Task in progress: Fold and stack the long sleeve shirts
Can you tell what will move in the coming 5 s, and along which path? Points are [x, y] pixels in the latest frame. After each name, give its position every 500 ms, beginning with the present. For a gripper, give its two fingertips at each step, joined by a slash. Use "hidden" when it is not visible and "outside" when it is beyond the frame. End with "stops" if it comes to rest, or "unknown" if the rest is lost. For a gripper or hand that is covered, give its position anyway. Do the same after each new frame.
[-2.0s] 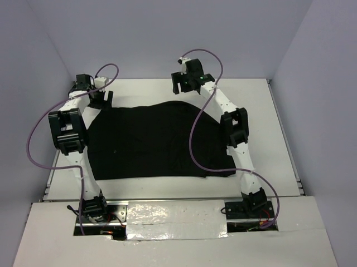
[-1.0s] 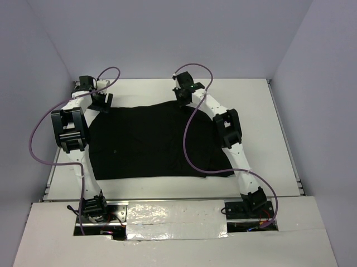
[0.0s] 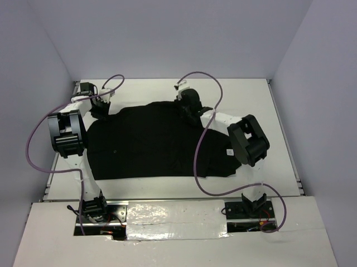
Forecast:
robot's right gripper: [181, 107]/[181, 107] [164, 140]/[173, 128] [152, 96]/[161, 92] [155, 114]/[165, 113] [161, 116]/[161, 116] [169, 98]/[169, 98] [184, 97]/[184, 97] [162, 137]/[174, 126] [143, 104]/[158, 96] [151, 121]/[163, 116] [153, 125]/[162, 120]

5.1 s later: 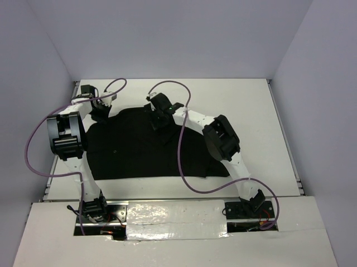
black long sleeve shirt: [160, 145] [160, 145] [160, 145] [160, 144] [162, 142] [162, 140] [162, 138] stops
robot's left gripper: [107, 123]/[107, 123] [107, 123]/[107, 123] [106, 123]/[106, 123] [106, 123]/[106, 123] [105, 123]/[105, 123] [97, 110]/[97, 110] [97, 107]/[101, 108] [101, 110]/[108, 111] [102, 107]/[110, 109] [100, 110]/[112, 113] [87, 128]/[102, 128]
robot's right gripper: [153, 127]/[162, 122] [148, 130]/[157, 123] [152, 130]/[156, 126] [160, 122]/[160, 122] [169, 110]/[169, 110] [195, 100]/[195, 100] [200, 87]/[200, 87] [217, 103]/[217, 103] [216, 85]/[216, 85] [211, 80]/[224, 86] [228, 123]/[242, 128]

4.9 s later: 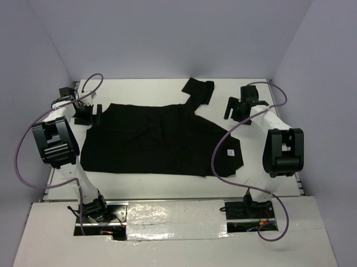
black long sleeve shirt: [161, 136] [161, 136] [160, 137] [160, 137] [160, 137] [160, 137] [160, 137] [160, 137] [161, 138] [161, 143] [161, 148]
robot's left gripper: [90, 124]/[104, 125] [97, 129]/[103, 129] [94, 133]/[94, 133] [87, 132]/[97, 132] [90, 103]/[104, 104] [96, 107]/[110, 107] [105, 106]/[115, 106] [113, 108]/[113, 108] [110, 108]/[110, 108] [98, 129]/[98, 129] [96, 131]/[96, 131]
robot's right gripper: [226, 119]/[240, 123] [223, 130]/[235, 133] [230, 131]/[230, 131] [227, 129]/[234, 130] [211, 71]/[221, 75] [192, 86]/[200, 93] [192, 90]/[192, 90] [192, 86]/[192, 86] [193, 81]/[193, 81] [198, 103]/[198, 103] [199, 116]/[199, 116]

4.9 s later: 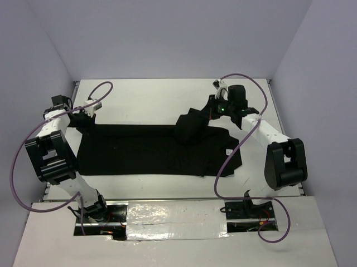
black long sleeve shirt: [161, 147] [161, 149] [161, 148] [161, 148] [161, 147] [161, 146] [161, 144] [161, 144] [161, 143] [161, 140] [161, 139]
robot's left gripper: [96, 130]/[96, 130] [95, 141]/[97, 142] [90, 124]/[101, 134] [96, 111]/[108, 119] [108, 108]/[117, 115] [144, 97]/[153, 107] [159, 87]/[167, 100] [170, 90]/[175, 104] [175, 97]/[175, 97] [171, 53]/[171, 53] [165, 63]/[165, 63]
robot's right gripper: [199, 114]/[199, 114] [192, 142]/[200, 139] [201, 100]/[215, 101] [200, 115]/[213, 116] [197, 113]/[197, 113] [186, 80]/[186, 80] [182, 87]/[182, 87] [179, 91]/[179, 91] [179, 93]/[189, 87] [210, 107]/[220, 107] [190, 126]/[200, 120]

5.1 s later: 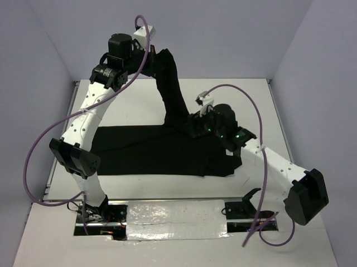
black long sleeve shirt: [161, 139] [161, 140] [161, 141] [161, 144] stops
robot's left gripper: [165, 66]/[165, 66] [166, 73]/[166, 73] [168, 77]/[168, 77] [153, 76]/[168, 85] [152, 88]/[156, 108] [154, 81]/[160, 101] [158, 83]/[165, 101] [163, 92]/[163, 92] [160, 88]/[166, 103] [164, 91]/[164, 91] [154, 88]/[154, 88]
robot's right gripper: [185, 125]/[196, 119] [158, 98]/[171, 91] [163, 80]/[163, 80] [176, 86]/[176, 86] [168, 89]/[168, 89] [168, 87]/[168, 87] [166, 90]/[166, 90] [167, 94]/[167, 94] [166, 94]/[166, 94] [165, 95]/[165, 95] [182, 116]/[196, 111]

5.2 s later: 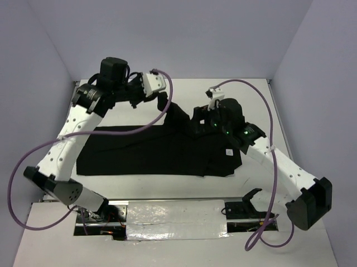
robot's left gripper: [152, 94]/[152, 94] [147, 101]/[147, 101] [158, 70]/[158, 70] [155, 62]/[155, 62] [155, 78]/[155, 78] [154, 81]/[154, 81] [154, 84]/[154, 84] [159, 88]/[159, 88] [155, 80]/[163, 103] [95, 89]/[111, 106] [82, 131]/[96, 140]
robot's right gripper: [189, 122]/[204, 117] [192, 130]/[203, 125] [190, 117]/[203, 109] [188, 122]/[200, 117] [173, 104]/[185, 92] [160, 94]/[170, 85] [164, 99]/[174, 89] [163, 96]/[171, 87] [167, 93]/[167, 93] [180, 90]/[180, 90] [184, 113]/[184, 113]

